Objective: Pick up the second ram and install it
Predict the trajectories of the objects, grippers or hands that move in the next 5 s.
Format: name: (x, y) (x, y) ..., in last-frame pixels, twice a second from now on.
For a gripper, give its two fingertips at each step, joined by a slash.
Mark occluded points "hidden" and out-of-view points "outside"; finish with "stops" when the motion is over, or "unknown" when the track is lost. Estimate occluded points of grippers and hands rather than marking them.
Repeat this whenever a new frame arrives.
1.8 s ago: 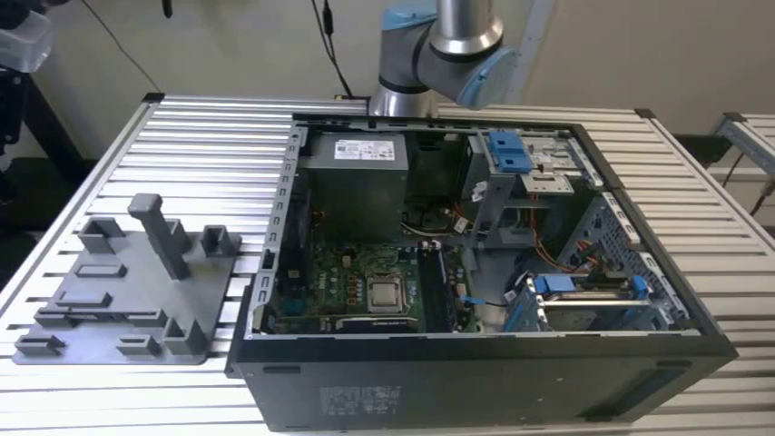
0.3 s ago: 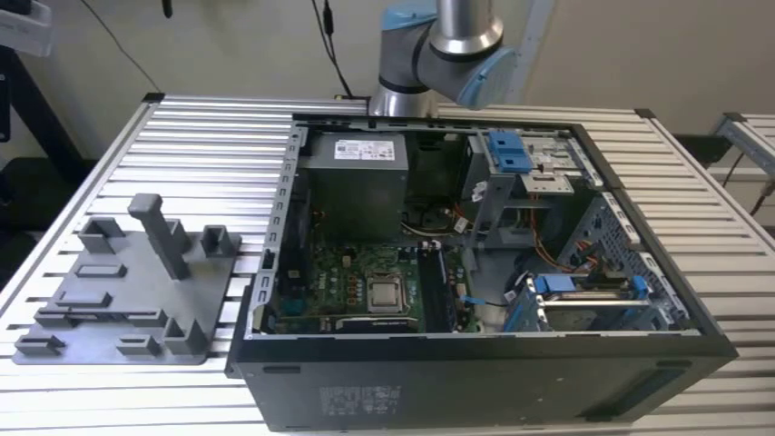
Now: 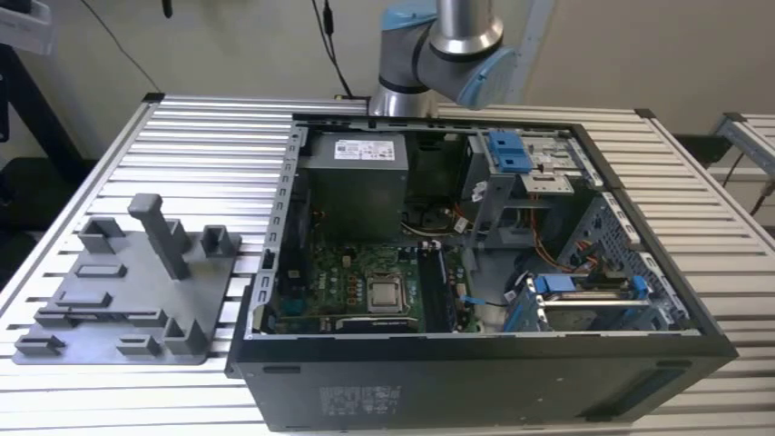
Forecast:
gripper: (1, 203)/(1, 204) (0, 204)/outside outside outside outside (5, 201)/(5, 201) (8, 203)/(8, 203) (14, 208)/(13, 208) (15, 209)/(15, 210) (18, 204)/(12, 216) (22, 200)/(9, 222)

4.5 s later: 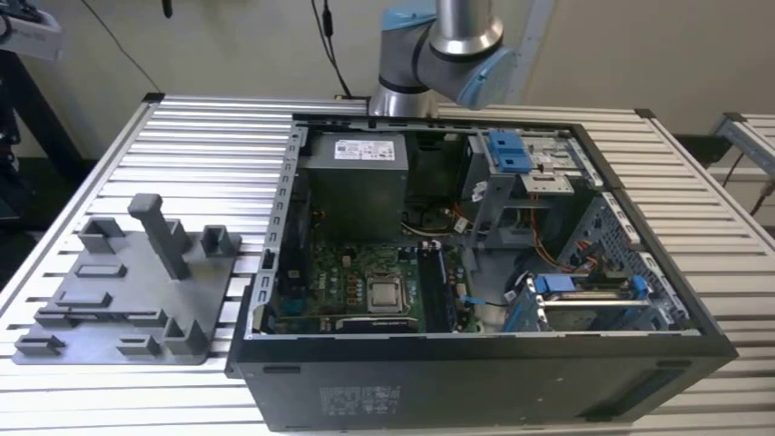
gripper: (18, 204)/(12, 216) (22, 200)/(9, 222) (28, 207)/(15, 228) (34, 213)/(21, 235) (39, 219)/(26, 241) (44, 224)/(31, 246) (49, 230)/(36, 251) (53, 235)/(41, 257) (57, 240)/(45, 261) (60, 244)/(48, 265) (64, 247)/(52, 269)

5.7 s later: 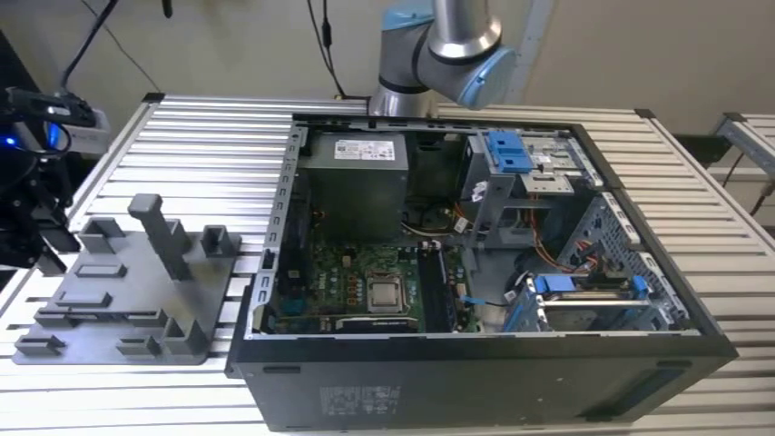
gripper: (68, 253)/(57, 274) (71, 256)/(60, 277) (73, 258)/(62, 279) (73, 259)/(62, 280) (73, 259)/(62, 280) (74, 260)/(64, 281) (78, 264)/(67, 285) (80, 268)/(70, 288) (83, 270)/(73, 291) (85, 273)/(75, 294) (87, 276)/(77, 296)

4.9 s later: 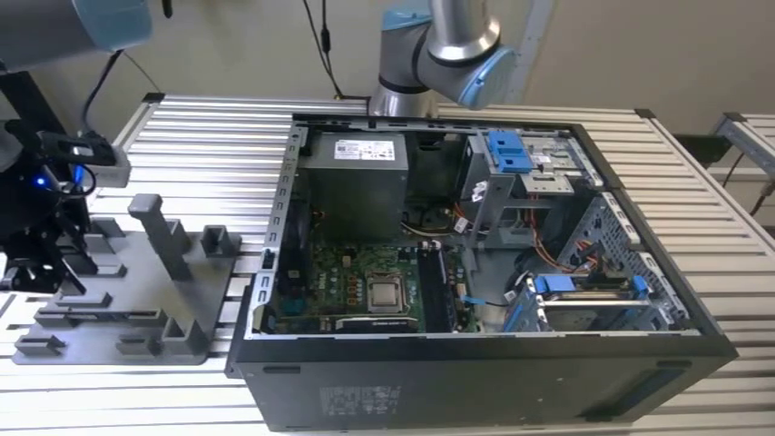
gripper: (87, 275)/(77, 296) (89, 278)/(79, 298) (91, 281)/(82, 301) (94, 285)/(84, 305) (95, 292)/(86, 312) (97, 297)/(88, 318) (99, 301)/(90, 322) stops

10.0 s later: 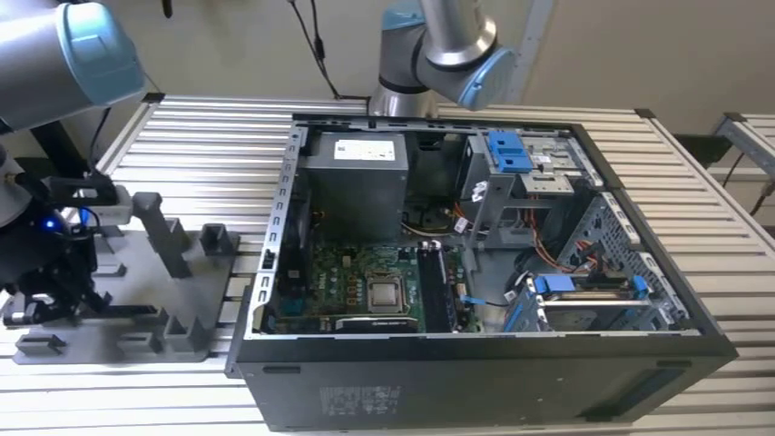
RAM stick: (99, 312) (97, 310) (95, 308) (93, 306) (91, 304) (90, 302) (89, 300) (88, 299) (86, 297) stops
gripper: (95, 311)/(93, 314) (92, 308)/(91, 311) (90, 306)/(89, 309) (88, 305)/(87, 308) (86, 303)/(85, 306) (85, 301)/(83, 303) (83, 299)/(82, 302) (82, 298)/(80, 301) (80, 296)/(79, 299) (78, 294)/(77, 297) (76, 292)/(74, 294)

